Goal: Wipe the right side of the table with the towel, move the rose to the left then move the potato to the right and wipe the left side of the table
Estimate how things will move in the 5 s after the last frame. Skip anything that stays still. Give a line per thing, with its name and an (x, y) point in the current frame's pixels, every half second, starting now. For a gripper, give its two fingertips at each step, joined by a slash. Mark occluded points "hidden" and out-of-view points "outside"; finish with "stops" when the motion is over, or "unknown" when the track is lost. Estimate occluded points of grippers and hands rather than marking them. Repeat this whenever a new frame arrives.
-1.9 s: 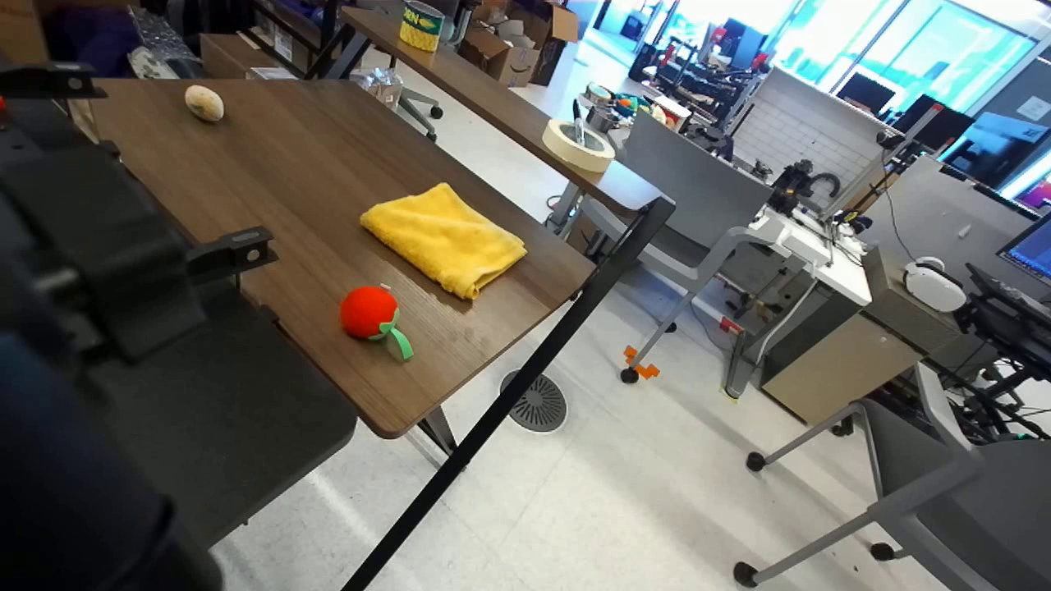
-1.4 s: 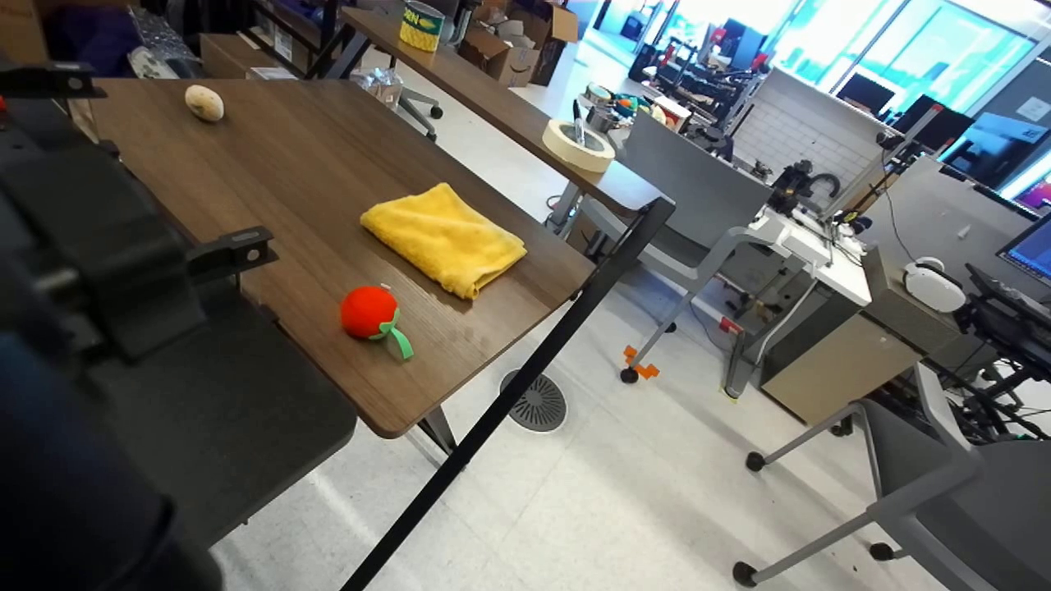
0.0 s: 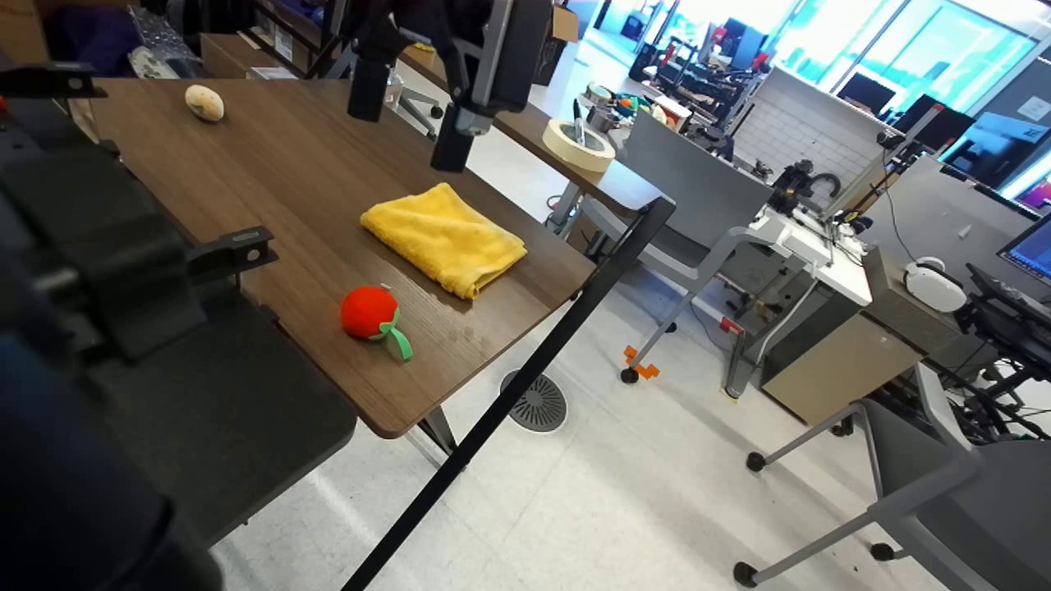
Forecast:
yellow towel: (445, 240) (445, 240) (445, 240) (445, 240) (445, 242) (447, 242) (450, 241) (450, 241) (457, 247) (473, 263) (448, 251)
gripper: (446, 167)/(367, 120) (460, 155)/(391, 99) (493, 175)/(441, 120) (508, 197)/(457, 146) (461, 291)/(423, 251) (468, 292)/(430, 253) (470, 256)/(431, 215) (482, 246)/(448, 206) (447, 269)/(411, 233) (459, 284)/(427, 250) (488, 316)/(460, 278)

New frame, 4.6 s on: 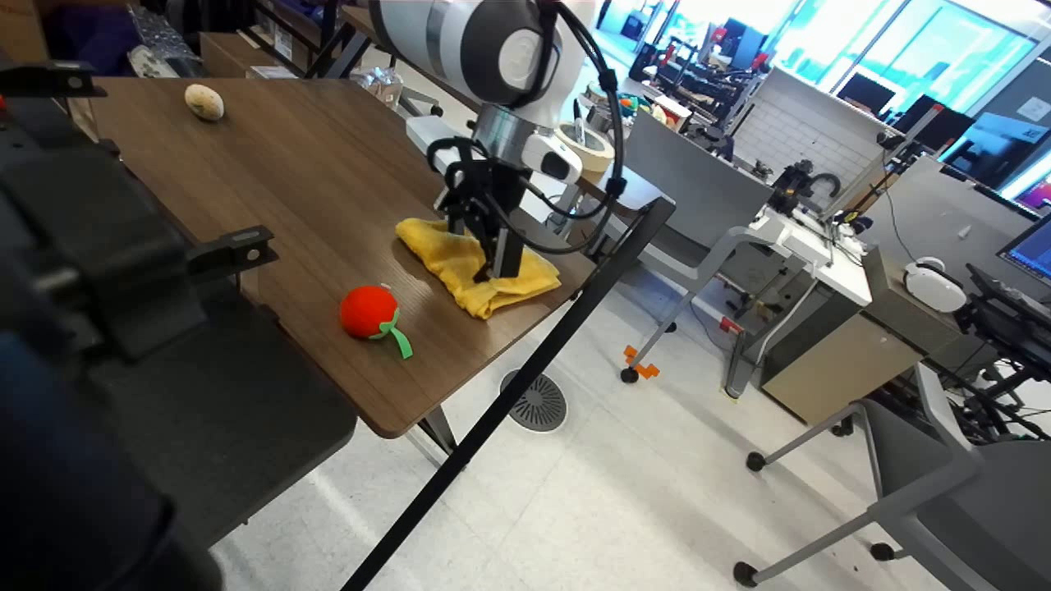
yellow towel: (476, 266) (436, 244) (376, 208) (319, 208) (413, 279) (449, 288) (425, 242) (413, 209) (425, 200) (438, 191) (347, 136)
gripper: (473, 295)/(444, 260) (480, 307)/(450, 270) (393, 242)/(350, 214) (315, 233)/(259, 202) (435, 332)/(393, 291) (441, 314)/(401, 275) (381, 233)/(332, 207) (459, 265)/(420, 238) (508, 301)/(475, 267) (455, 222)/(417, 199) (360, 157)/(316, 135)

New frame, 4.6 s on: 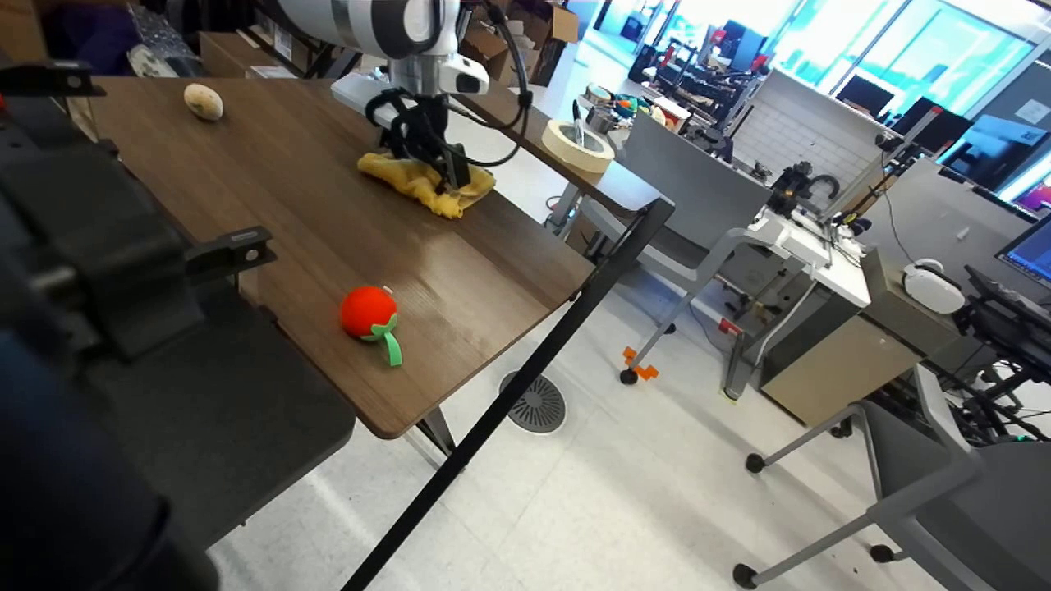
yellow towel: (427, 181) (339, 133) (423, 202) (472, 240) (413, 192) (336, 138) (359, 164) (438, 237) (394, 234) (287, 206) (258, 201)
gripper: (438, 206)/(400, 185) (352, 153)/(306, 131) (427, 208)/(388, 184) (497, 289)/(461, 258) (424, 219)/(385, 191) (326, 153)/(276, 126) (382, 191)/(336, 167) (460, 277)/(417, 249) (417, 264)/(364, 239) (310, 237)/(237, 219) (275, 225)/(194, 214)

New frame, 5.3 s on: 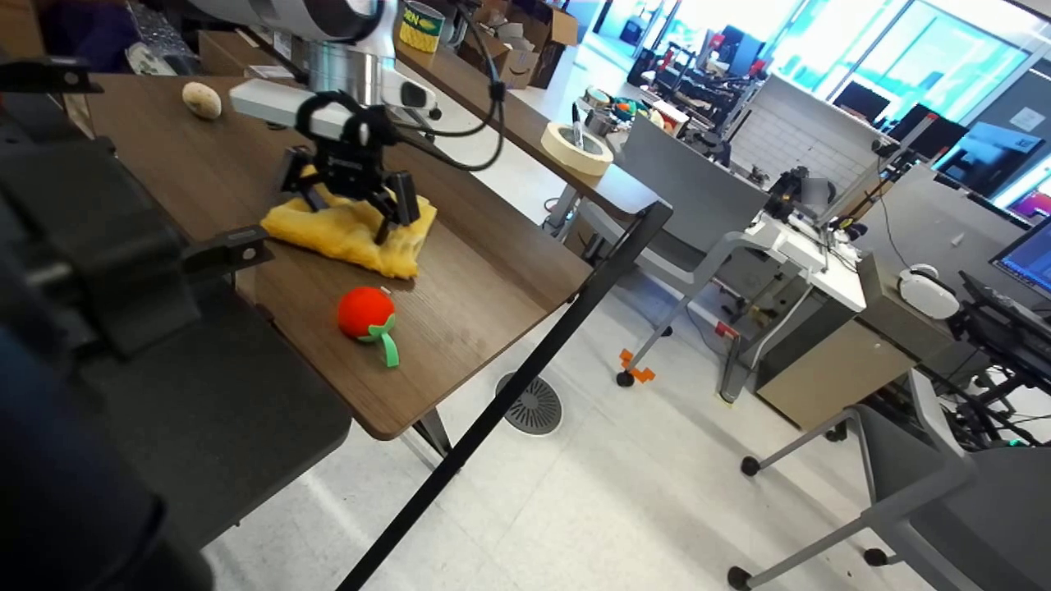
yellow towel: (351, 228) (431, 276) (423, 255) (389, 236) (379, 240) stops
red plush rose with green stem: (370, 318) (370, 318) (370, 318) (370, 318) (370, 318) (370, 318) (364, 316) (348, 305) (342, 302) (342, 302) (351, 210)
gripper: (376, 251)/(312, 236) (469, 326)/(418, 292) (434, 286)/(388, 251) (404, 269)/(354, 234) (425, 254)/(370, 213) (392, 307)/(336, 251) (388, 318)/(336, 265) (382, 329)/(352, 299) (379, 323)/(350, 295) (362, 328)/(309, 277) (332, 312)/(305, 288)

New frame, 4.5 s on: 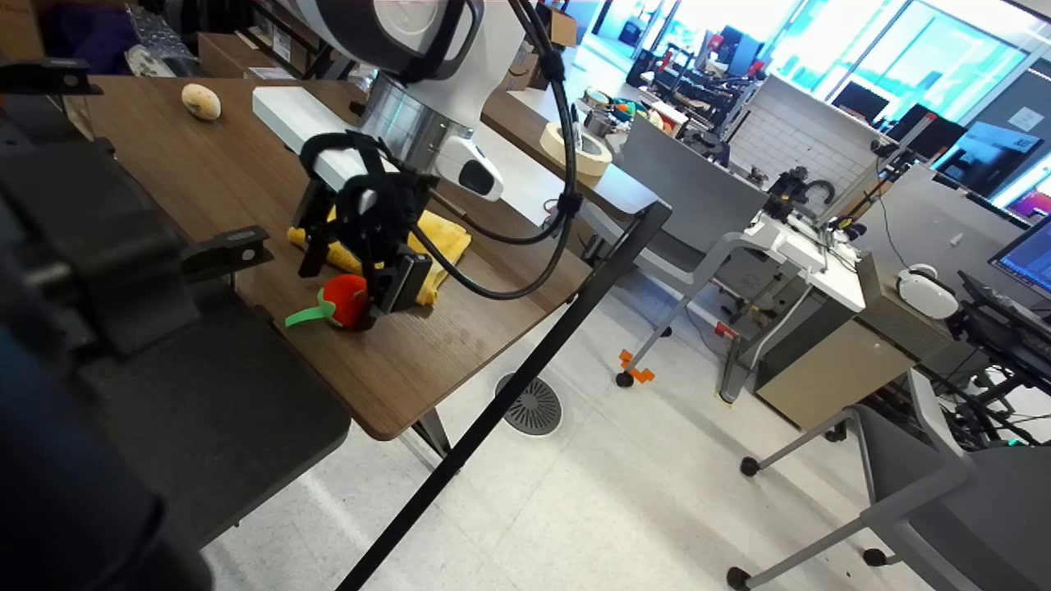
yellow towel: (379, 240) (379, 240) (379, 240) (379, 240) (379, 240) (379, 240) (379, 240) (379, 241) (398, 245) (429, 250) (419, 237)
red plush rose with green stem: (342, 302) (352, 204) (363, 105) (372, 18) (360, 86) (346, 108) stops
gripper: (360, 328)/(308, 278) (332, 307)/(307, 285) (365, 123)/(347, 108) (389, 42)/(373, 30) (377, 110)/(361, 103) (358, 123)/(332, 115) (370, 99)/(312, 80) (410, 199)/(349, 171) (406, 272)/(352, 234) (463, 284)/(423, 249) (432, 269)/(386, 242)

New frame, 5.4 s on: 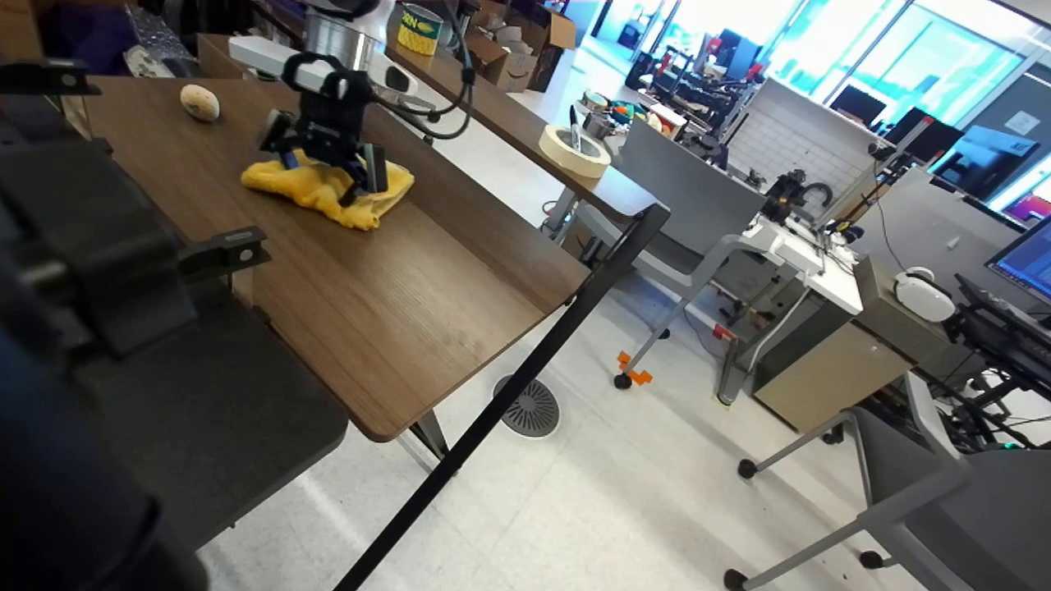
yellow towel: (330, 186) (340, 225) (391, 290) (380, 295) (378, 289) (389, 294) (422, 310) (371, 236) (312, 193) (304, 187) (304, 187)
gripper: (348, 219)/(291, 198) (348, 237)/(287, 217) (418, 338)/(357, 311) (371, 295)/(298, 280) (314, 246)/(236, 241) (424, 318)/(358, 304) (445, 332)/(385, 311) (381, 251)/(326, 226) (325, 197)/(260, 166) (324, 197)/(260, 165) (332, 155)/(276, 115)

